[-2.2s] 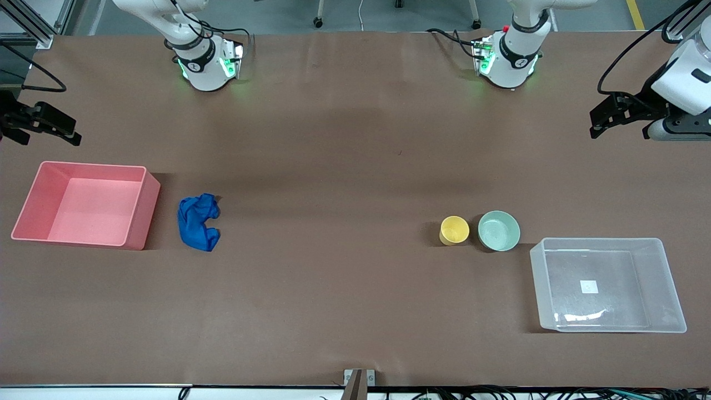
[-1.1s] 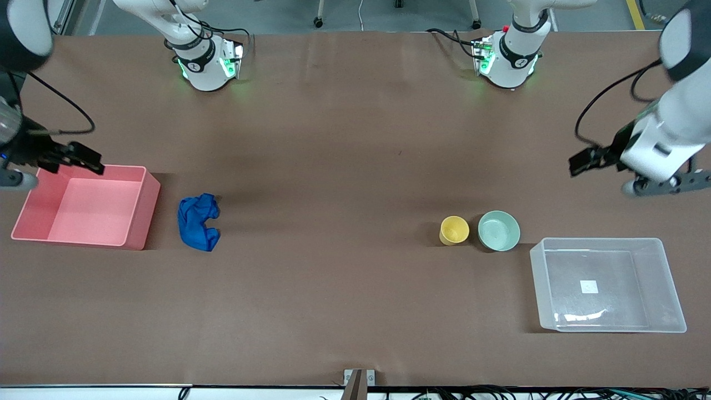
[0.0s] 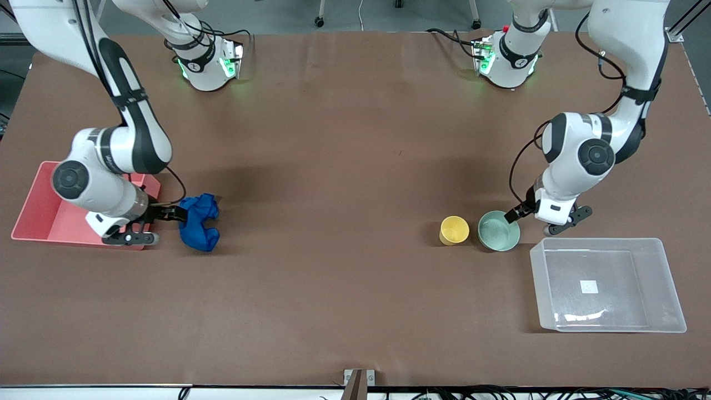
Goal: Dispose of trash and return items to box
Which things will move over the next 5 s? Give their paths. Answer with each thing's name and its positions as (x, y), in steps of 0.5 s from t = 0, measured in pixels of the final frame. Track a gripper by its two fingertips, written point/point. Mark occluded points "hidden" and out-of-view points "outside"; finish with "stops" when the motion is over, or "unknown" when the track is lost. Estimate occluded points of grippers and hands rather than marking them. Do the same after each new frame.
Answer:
blue cloth: (198, 221) (198, 221) (198, 221) (195, 222) (167, 218) (118, 207) (96, 206) (96, 210) (99, 214) (103, 217) (104, 219)
green bowl: (499, 231) (499, 231) (498, 234) (522, 242) (563, 256) (580, 266) (573, 268) stops
robot's left gripper: (509, 220)/(533, 207) (500, 225)/(517, 215) (508, 226)/(509, 226) (528, 231)/(529, 230) (587, 253)/(588, 253) (600, 264)/(600, 263) (587, 264)/(592, 263) (588, 273)/(615, 267) (518, 256)/(548, 244) (471, 241)/(496, 228) (450, 234)/(470, 222)
robot's right gripper: (153, 220)/(183, 219) (167, 222)/(194, 221) (181, 223)/(190, 222) (185, 221)/(186, 221) (157, 217)/(159, 217) (97, 202)/(99, 202) (76, 200)/(78, 200) (86, 208)/(90, 208) (66, 213)/(90, 214) (26, 220)/(62, 220) (31, 191)/(72, 192)

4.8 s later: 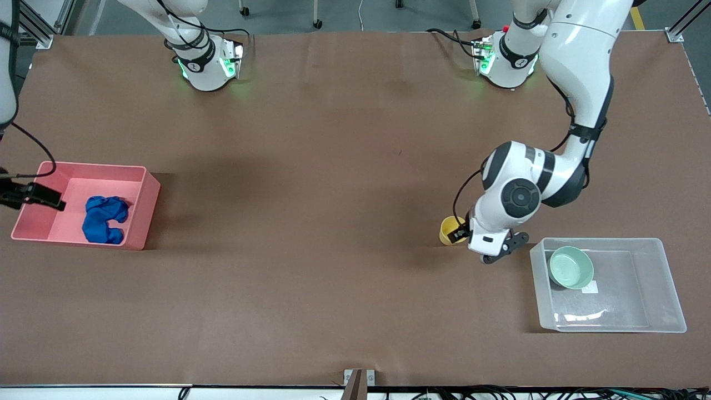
yellow cup: (454, 230) (452, 231) (482, 256) (535, 261) (589, 264) (584, 264) stops
robot's left gripper: (455, 236)/(477, 223) (454, 231)/(462, 226) (485, 252)/(486, 251) (574, 269)/(576, 268) (605, 264)/(606, 264) (591, 262)/(592, 262) (583, 268)/(597, 265) (618, 266)/(655, 259) (633, 201)/(679, 195) (604, 156)/(652, 154) (602, 136)/(650, 134)
robot's right gripper: (23, 206)/(63, 207) (35, 160)/(80, 161) (31, 137)/(79, 136) (16, 135)/(67, 134) (29, 144)/(79, 142) (38, 140)/(87, 138) stops

